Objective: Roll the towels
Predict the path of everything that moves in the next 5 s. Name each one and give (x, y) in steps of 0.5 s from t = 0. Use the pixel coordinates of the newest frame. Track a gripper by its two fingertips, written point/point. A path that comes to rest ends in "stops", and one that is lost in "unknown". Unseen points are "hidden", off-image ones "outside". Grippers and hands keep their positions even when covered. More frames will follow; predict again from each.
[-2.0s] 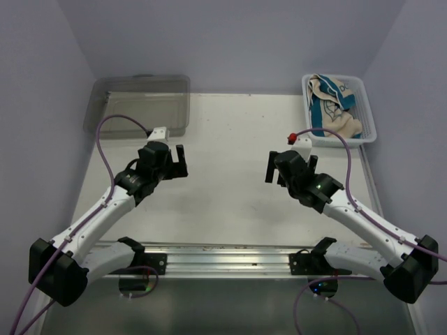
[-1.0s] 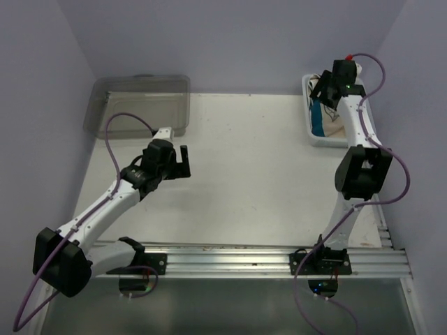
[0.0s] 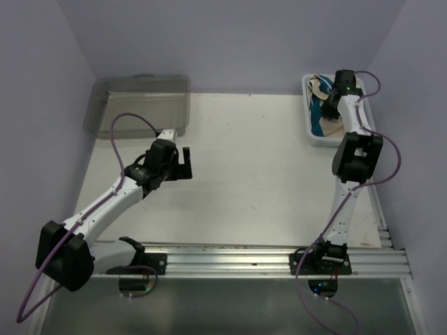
beige and teal Doraemon towel: (333, 107) (334, 100) (309, 108) (268, 153) (251, 172) (251, 172) (250, 172) (243, 171) (245, 172) (250, 173) (254, 174)
robot's left gripper: (167, 171)/(190, 170) (168, 172)/(191, 171) (168, 168)/(191, 167) (162, 155)/(187, 153) (169, 167)/(193, 166) (161, 169)/(185, 165) (162, 172)/(186, 169) (152, 169)/(176, 163) (157, 168)/(181, 163) (177, 172)/(199, 170) (168, 168)/(190, 165)
robot's right gripper: (325, 117)/(325, 117) (354, 63)/(354, 63) (325, 42)/(325, 42) (270, 136)/(279, 139) (245, 168)/(261, 165) (233, 192)/(245, 187) (236, 191)/(236, 191) (218, 151)/(218, 151) (290, 150)/(290, 150) (292, 170)/(292, 170) (225, 171)/(226, 171)

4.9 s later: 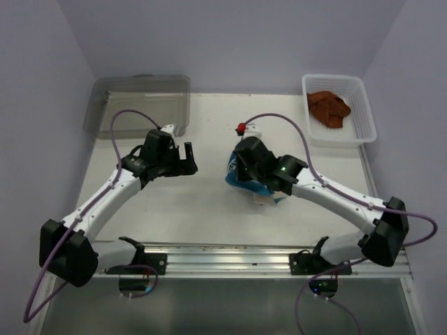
beige and teal Doraemon towel: (255, 174) (250, 174) (245, 174) (242, 174) (243, 173) (241, 168) (230, 165) (220, 153) (223, 142) (218, 146) (211, 154)
robot's left gripper: (173, 170)/(196, 168) (152, 169)/(175, 162) (198, 210)/(221, 213) (216, 217)/(237, 222) (223, 213)/(223, 213) (181, 157)/(181, 157) (178, 153)/(178, 153) (161, 128)/(161, 128) (128, 114)/(128, 114) (146, 152)/(146, 152) (146, 152)/(146, 152)
robot's right gripper: (238, 169)/(238, 169) (225, 167)/(241, 164) (282, 179)/(297, 184) (280, 179)/(294, 184) (280, 179)/(294, 184) (277, 189)/(290, 194) (272, 198)/(279, 201) (291, 134)/(292, 135) (322, 102)/(324, 102) (290, 158)/(300, 161) (260, 187)/(273, 188)

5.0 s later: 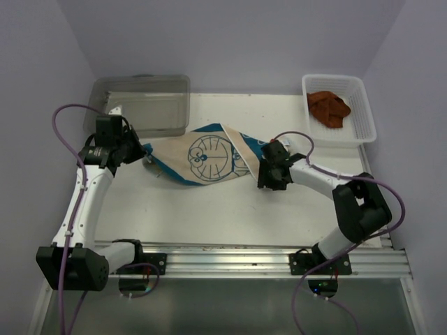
beige and teal Doraemon towel: (211, 155) (211, 155) (215, 157) (223, 168) (221, 165) (220, 163) (219, 163) stops
robot's left gripper: (146, 152)/(146, 152) (146, 152)/(146, 152) (145, 152)/(145, 152) (140, 146)/(140, 146) (130, 136)/(130, 136) (137, 145)/(137, 145) stops
robot's right gripper: (260, 187)/(273, 188) (262, 177)/(263, 177) (277, 136)/(277, 136) (301, 120)/(302, 120) (311, 125)/(311, 125) (270, 109)/(281, 110) (290, 167)/(299, 169) (286, 179)/(297, 184) (285, 183)/(296, 189) (285, 184)/(291, 188) (298, 170)/(298, 170)

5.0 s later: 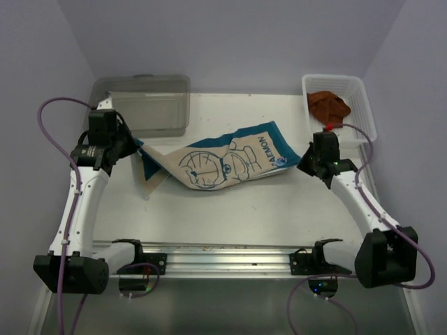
beige and teal Doraemon towel: (217, 160) (217, 139) (218, 128) (231, 170) (231, 171) (231, 173) (231, 175) (232, 180) (221, 184) (214, 187) (215, 189)
robot's left gripper: (136, 144)/(136, 144) (132, 94)/(132, 94) (116, 110)/(116, 110) (120, 173)/(140, 159) (162, 169)/(178, 162) (170, 189)/(186, 183) (167, 178)/(184, 172) (171, 187)/(186, 180) (155, 192)/(169, 183) (153, 188)/(168, 179) (153, 188)/(168, 179)
robot's right gripper: (300, 165)/(300, 165) (329, 112)/(329, 112) (335, 132)/(335, 132) (327, 175)/(339, 185) (280, 165)/(288, 168) (264, 178)/(272, 180) (257, 206)/(265, 207) (280, 165)/(291, 168) (260, 181)/(269, 182) (277, 162)/(290, 164) (277, 173)/(286, 174)

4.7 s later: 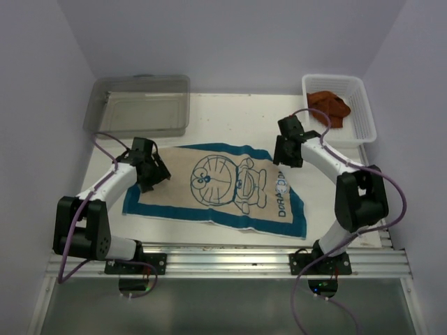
beige and teal Doraemon towel: (214, 188) (216, 189) (222, 186) (223, 186) (225, 188) (229, 190) stops
robot's left gripper: (153, 188)/(168, 179) (153, 188)/(168, 179) (153, 188)/(168, 179) (154, 188)/(169, 179) (154, 188)/(169, 179) (155, 189)/(170, 181) (157, 192)/(172, 183) (150, 191)/(167, 182) (157, 189)/(157, 189) (153, 189)/(153, 189) (152, 188)/(152, 188)
robot's right gripper: (278, 164)/(291, 166) (284, 171)/(284, 171) (270, 179)/(276, 178) (288, 163)/(301, 165) (283, 173)/(284, 173) (289, 170)/(299, 172) (289, 169)/(302, 170) (284, 168)/(299, 170) (280, 168)/(295, 170) (282, 174)/(289, 174) (304, 154)/(304, 154)

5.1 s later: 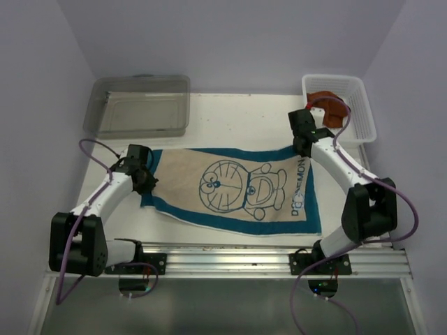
beige and teal Doraemon towel: (232, 190) (231, 192) (230, 188) (230, 185) (231, 183) (233, 182) (232, 182) (232, 182) (231, 182) (229, 182) (226, 181)
robot's left gripper: (151, 188)/(151, 188) (148, 185)/(155, 179) (146, 188)/(154, 183) (137, 194)/(149, 185) (137, 207)/(145, 200) (141, 213)/(147, 207) (141, 204)/(142, 203) (140, 196)/(140, 196) (141, 195)/(141, 195) (134, 191)/(134, 191) (135, 191)/(135, 191)
robot's right gripper: (304, 151)/(308, 152) (301, 163)/(308, 165) (293, 190)/(300, 191) (288, 170)/(295, 171) (292, 170)/(299, 171) (291, 173)/(299, 175) (293, 181)/(302, 183) (300, 197)/(318, 208) (302, 219)/(314, 230) (302, 222)/(311, 231) (302, 217)/(307, 223)

